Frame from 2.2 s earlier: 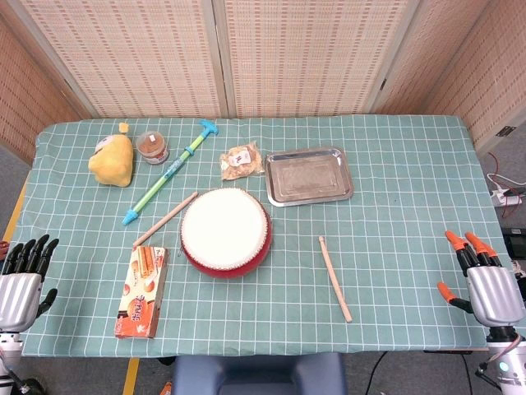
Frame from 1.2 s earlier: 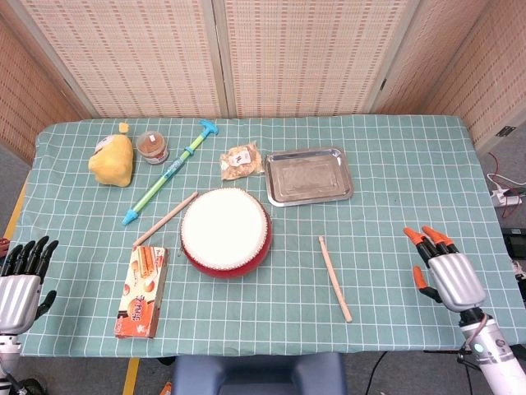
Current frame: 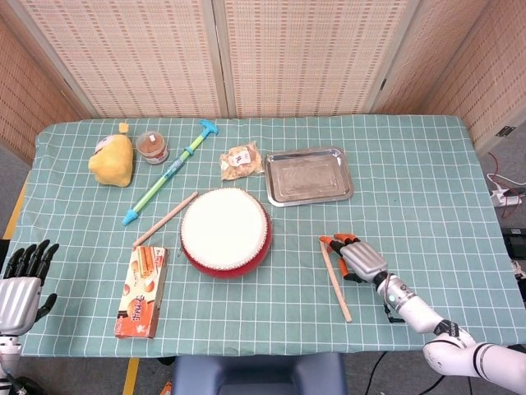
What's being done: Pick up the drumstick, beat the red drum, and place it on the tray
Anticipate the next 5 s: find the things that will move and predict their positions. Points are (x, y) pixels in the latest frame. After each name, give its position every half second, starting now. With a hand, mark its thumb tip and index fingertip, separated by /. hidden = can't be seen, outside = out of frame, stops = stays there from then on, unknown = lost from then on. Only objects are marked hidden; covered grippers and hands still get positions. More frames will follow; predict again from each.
wooden drumstick: (334, 279) (324, 284) (318, 289) (319, 289) (321, 285) (331, 274) (337, 267) (337, 267) (337, 267) (337, 267) (330, 256)
left robot hand: (55, 295)/(58, 244) (54, 296)/(56, 245) (52, 298)/(54, 248) (52, 300)/(53, 250) (51, 300)/(53, 250) (52, 300)/(53, 250) (52, 300)/(53, 249) (51, 300)/(52, 250) (49, 301)/(51, 251) stops
right robot hand: (340, 260)/(321, 239) (318, 272)/(296, 251) (315, 288)/(292, 258) (330, 302)/(309, 254) (335, 296)/(317, 248) (348, 280)/(333, 232) (344, 272)/(333, 234) (324, 273)/(316, 254) (320, 271)/(314, 258) (317, 271)/(313, 261) (316, 263)/(311, 255)

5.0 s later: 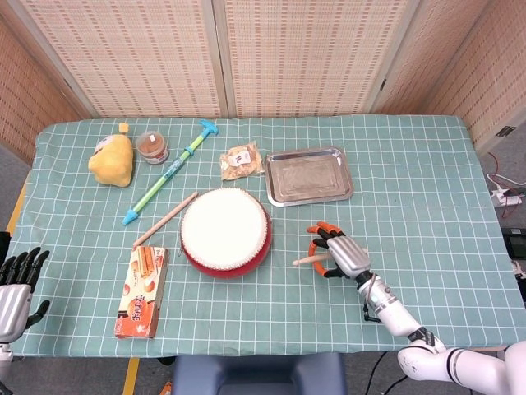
wooden drumstick: (330, 256) (326, 248) (323, 240) (326, 237) (336, 247) (330, 244) (324, 233) (318, 231) (311, 234) (308, 234) (312, 230)
right robot hand: (316, 263)/(311, 255) (320, 249)/(310, 232) (325, 238)/(310, 215) (326, 237)/(308, 220) (322, 238)/(305, 223) (309, 238)/(293, 228) (301, 238)/(287, 230) (294, 250)/(285, 238) (286, 262)/(286, 250) (285, 255)/(296, 253) (293, 242)/(306, 245)

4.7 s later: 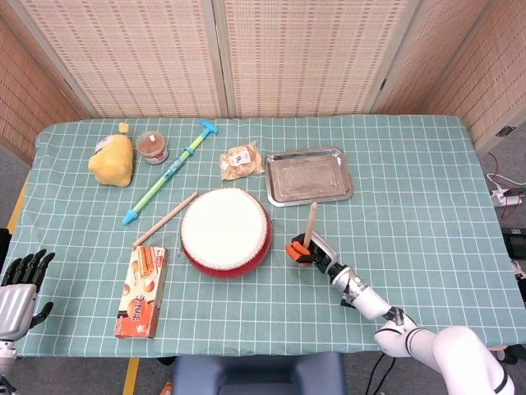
wooden drumstick: (309, 233) (314, 228) (309, 216) (294, 192) (284, 203) (284, 205) (271, 201) stops
right robot hand: (288, 248)/(301, 251) (296, 238)/(309, 241) (306, 223)/(317, 224) (299, 198)/(308, 198) (285, 206)/(294, 207) (285, 207)/(294, 208) (276, 204)/(284, 204) stops

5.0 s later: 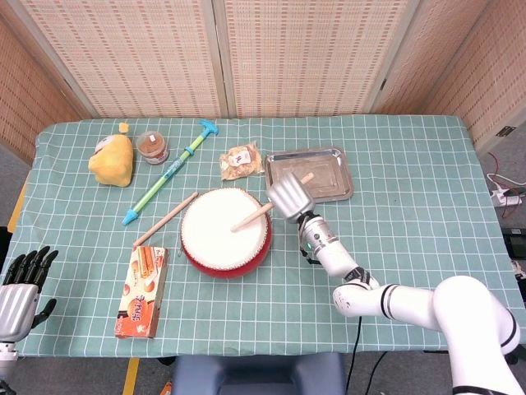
wooden drumstick: (272, 203) (266, 197) (274, 202) (270, 202) (269, 203) (267, 201) (281, 193) (312, 170) (322, 168) (322, 177) (319, 163)
right robot hand: (275, 206)/(283, 205) (273, 202)/(282, 201) (275, 205)/(284, 204) (273, 205)/(282, 205) (270, 206)/(279, 205) (271, 204)/(280, 203) (281, 198)/(291, 197) (314, 176)/(322, 175) (324, 174)/(331, 173) (323, 182)/(325, 156) (322, 182)/(324, 145)

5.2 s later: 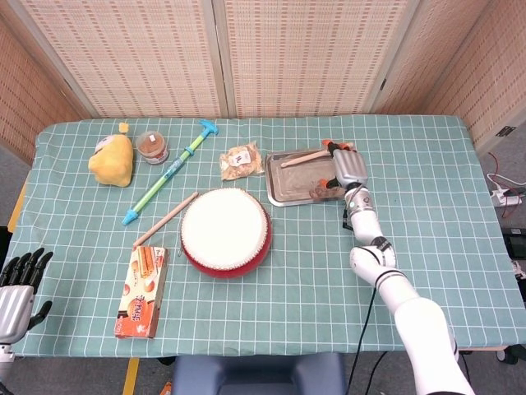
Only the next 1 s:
left robot hand: (49, 303)/(51, 253) (55, 296)/(58, 247) (59, 294)/(61, 244)
right robot hand: (321, 181)/(325, 142) (360, 189)/(360, 157) (416, 246)/(423, 205)

